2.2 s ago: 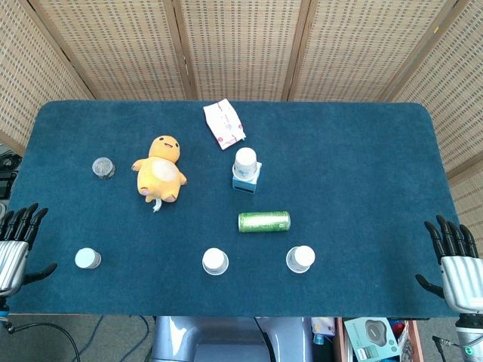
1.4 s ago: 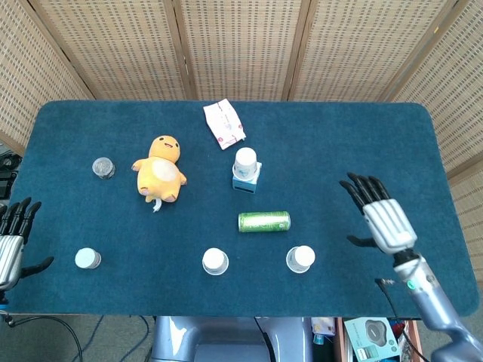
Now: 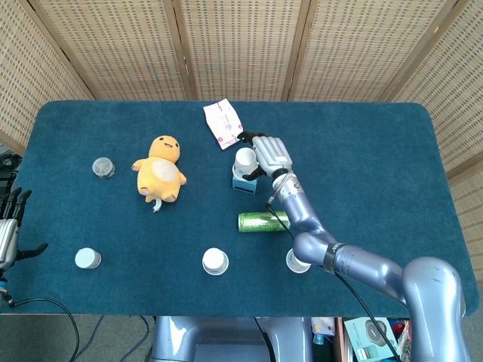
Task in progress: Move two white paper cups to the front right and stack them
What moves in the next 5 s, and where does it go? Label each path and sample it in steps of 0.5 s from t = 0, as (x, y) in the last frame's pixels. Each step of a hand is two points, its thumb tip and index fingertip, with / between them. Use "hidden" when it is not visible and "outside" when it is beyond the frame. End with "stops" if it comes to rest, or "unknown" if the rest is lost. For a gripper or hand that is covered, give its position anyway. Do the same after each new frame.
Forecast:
white paper cup: (245, 164) (243, 163) (247, 163) (303, 208) (330, 243) (332, 254) (331, 256) (332, 252) hidden (332, 250) (332, 250)
left robot hand: (48, 244)/(31, 191) (47, 244)/(31, 190) (50, 245)/(34, 192) (56, 249)/(43, 195) (60, 251)/(49, 197) (60, 251)/(50, 198) (60, 252)/(50, 198) (60, 252)/(51, 198) (61, 252)/(51, 198) (59, 251)/(48, 197) (57, 251)/(46, 196)
right robot hand: (243, 176)/(238, 137) (239, 171)/(241, 143) (244, 173)/(243, 143) (302, 219)/(298, 190) (330, 254)/(325, 227) (332, 265)/(326, 239) (332, 268)/(325, 241) (333, 271)/(318, 233) (310, 273)/(289, 230) (263, 281)/(233, 243) (235, 282)/(204, 246)

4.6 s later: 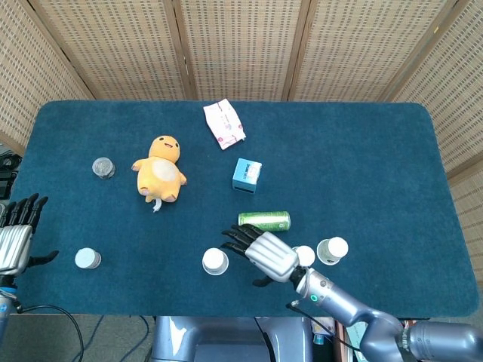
white paper cup: (215, 261) (215, 261) (215, 261) (214, 262) (256, 244) (302, 229) (319, 245) (324, 251) stops
right robot hand: (253, 283)/(221, 246) (230, 282)/(200, 247) (223, 278)/(196, 248) (218, 274)/(202, 252) (259, 255)/(247, 233) (305, 241)/(295, 216) (322, 257)/(314, 234) (325, 262)/(317, 239) (329, 263)/(320, 240) (331, 264)/(317, 238) (341, 262)/(328, 232)

